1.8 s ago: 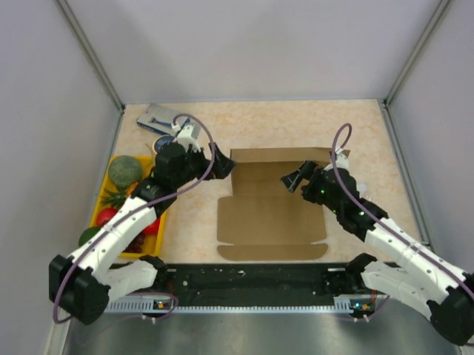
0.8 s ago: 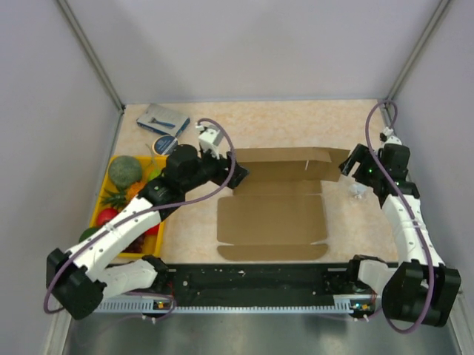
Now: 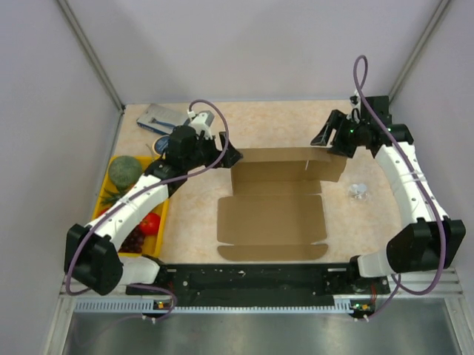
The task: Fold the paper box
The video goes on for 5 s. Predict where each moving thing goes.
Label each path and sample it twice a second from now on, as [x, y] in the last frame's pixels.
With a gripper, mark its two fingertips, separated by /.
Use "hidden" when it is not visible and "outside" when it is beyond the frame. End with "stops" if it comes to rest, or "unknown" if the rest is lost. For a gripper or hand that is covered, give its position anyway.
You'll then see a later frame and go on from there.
brown cardboard box: [276, 201] [276, 201] [272, 205] [269, 208] [267, 208] [264, 203] [265, 201] [267, 200] [268, 197] [268, 191] [268, 189]
robot's left gripper: [223, 154]/[241, 155] [223, 184]/[236, 189] [223, 170]/[233, 173] [229, 169]/[232, 170] [229, 168]/[229, 168] [224, 165]/[224, 165] [224, 164]/[224, 164] [225, 169]/[225, 169] [222, 169]/[222, 169] [215, 164]/[215, 164] [214, 162]/[214, 162]
robot's right gripper: [312, 143]/[327, 150] [309, 148]/[323, 157] [308, 147]/[321, 156] [308, 145]/[319, 153] [308, 151]/[321, 159] [306, 159]/[316, 166] [297, 155]/[306, 163] [292, 151]/[292, 151] [289, 138]/[297, 150] [314, 174]/[329, 177] [306, 174]/[315, 175]

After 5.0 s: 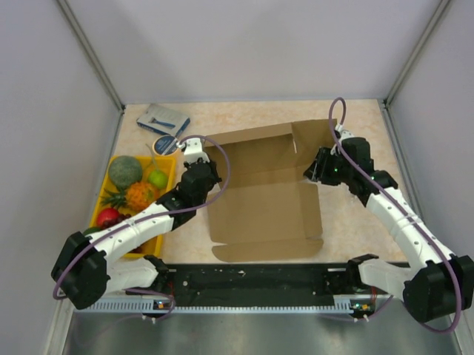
brown cardboard box: [268, 189] [266, 186] [261, 192] [259, 197] [256, 202] [256, 203] [256, 204] [252, 203] [250, 204] stops
robot's left gripper: [214, 162]/[214, 162] [214, 162]/[214, 162] [212, 164]/[212, 164] [213, 173]/[213, 173] [214, 172]/[214, 172] [214, 173]/[214, 173] [213, 173]/[213, 173] [210, 171]/[210, 171] stops
robot's right gripper: [305, 173]/[314, 175] [291, 165]/[299, 167] [286, 170]/[291, 171] [284, 176]/[288, 178] [278, 182]/[282, 183] [279, 183]/[280, 183] [284, 187]/[284, 187] [311, 168]/[322, 168] [312, 162]/[329, 159] [308, 161]/[320, 151] [297, 162]/[302, 156]

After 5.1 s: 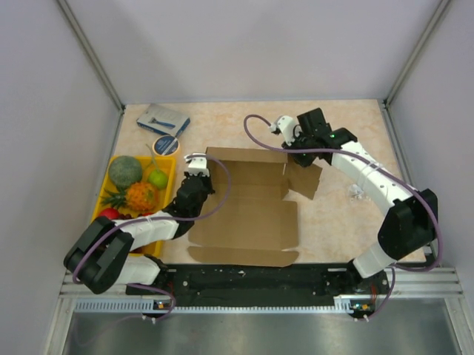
brown cardboard box: [248, 205] [251, 198] [253, 197] [253, 197] [253, 197] [253, 192] [247, 188] [242, 179] [242, 178] [243, 176] [247, 175]
robot's left gripper: [208, 171]/[209, 171] [202, 180]/[216, 181] [252, 209]/[252, 209] [295, 213]/[295, 213] [292, 214]/[292, 214] [292, 214]/[292, 214] [278, 214]/[290, 220] [279, 182]/[295, 189] [285, 180]/[285, 180] [280, 176]/[280, 176] [281, 170]/[281, 170]
robot's right gripper: [296, 161]/[298, 159] [297, 156]/[297, 156] [299, 159]/[302, 156] [305, 159]/[307, 158] [300, 162]/[300, 162] [301, 165]/[301, 165] [297, 165]/[298, 165] [296, 165]/[296, 165] [287, 165]/[301, 167] [293, 168]/[308, 163] [283, 165]/[296, 155]

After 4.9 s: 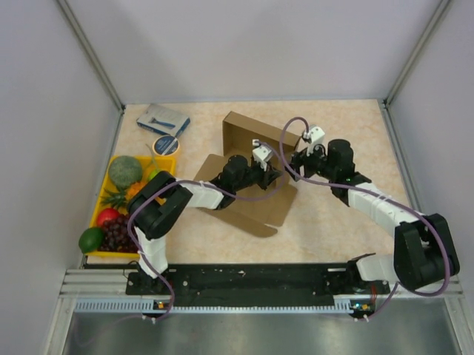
brown cardboard box: [246, 175] [251, 174] [251, 174] [250, 171] [249, 170] [249, 171] [252, 179] [249, 196] [247, 206] [250, 209] [251, 208]
robot's left gripper: [281, 172]/[281, 172] [282, 165]/[282, 165] [279, 163]/[281, 164] [244, 167]/[259, 174] [202, 137]/[220, 135] [220, 127]/[225, 128] [220, 137]/[220, 137] [213, 155]/[213, 155] [215, 161]/[215, 161] [212, 166]/[212, 166] [214, 163]/[214, 163]
robot's right gripper: [285, 166]/[298, 156] [283, 154]/[299, 144] [282, 154]/[293, 146] [282, 148]/[292, 141] [281, 147]/[291, 140] [279, 144]/[290, 137] [283, 143]/[294, 138] [274, 153]/[284, 147] [281, 162]/[291, 158] [281, 161]/[288, 159] [280, 178]/[292, 173]

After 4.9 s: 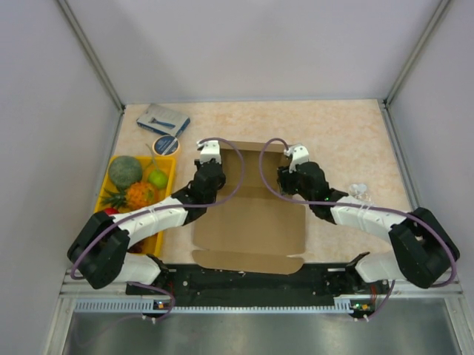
brown cardboard box: [250, 209] [253, 206] [255, 201] [256, 200] [256, 201] [253, 205] [254, 201] [255, 203] [253, 204] stops
robot's left gripper: [214, 163]/[214, 163] [214, 163]/[214, 163] [212, 162]/[212, 162] [210, 165]/[210, 165] [207, 167]/[207, 167] [210, 167]/[210, 167] [211, 166]/[211, 166] [211, 169]/[211, 169] [211, 169]/[211, 169] [210, 170]/[210, 170] [209, 173]/[209, 173]
robot's right gripper: [279, 178]/[292, 173] [281, 175]/[291, 171] [287, 162]/[288, 162] [284, 159]/[286, 159] [280, 156]/[281, 155] [274, 172]/[295, 165] [303, 159]/[324, 161] [295, 153]/[313, 158] [280, 140]/[292, 145] [280, 151]/[288, 154] [281, 155]/[301, 148]

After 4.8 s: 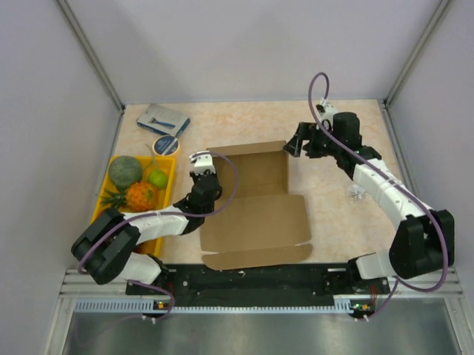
brown cardboard box: [253, 206] [252, 209] [252, 206] [254, 194] [251, 188] [247, 189] [235, 186] [230, 191] [237, 200] stops
small clear plastic bag: [358, 191] hidden hidden hidden [358, 191] [358, 191] [358, 191] hidden [358, 189] [358, 186] [354, 178]
robot's left gripper: [210, 170]/[210, 170] [209, 173]/[209, 173] [202, 177]/[221, 176] [195, 190]/[218, 189] [199, 231]/[216, 220] [214, 242]/[222, 231] [207, 213]/[207, 213] [186, 201]/[186, 201] [183, 210]/[183, 210] stops
robot's right gripper: [284, 148]/[302, 147] [282, 170]/[298, 165] [289, 167]/[290, 167] [303, 165]/[303, 165] [300, 165]/[301, 165] [298, 167]/[298, 167] [286, 173]/[305, 177] [313, 168]/[339, 173] [346, 182]/[370, 194] [347, 187]/[364, 193] [333, 171]/[342, 172]

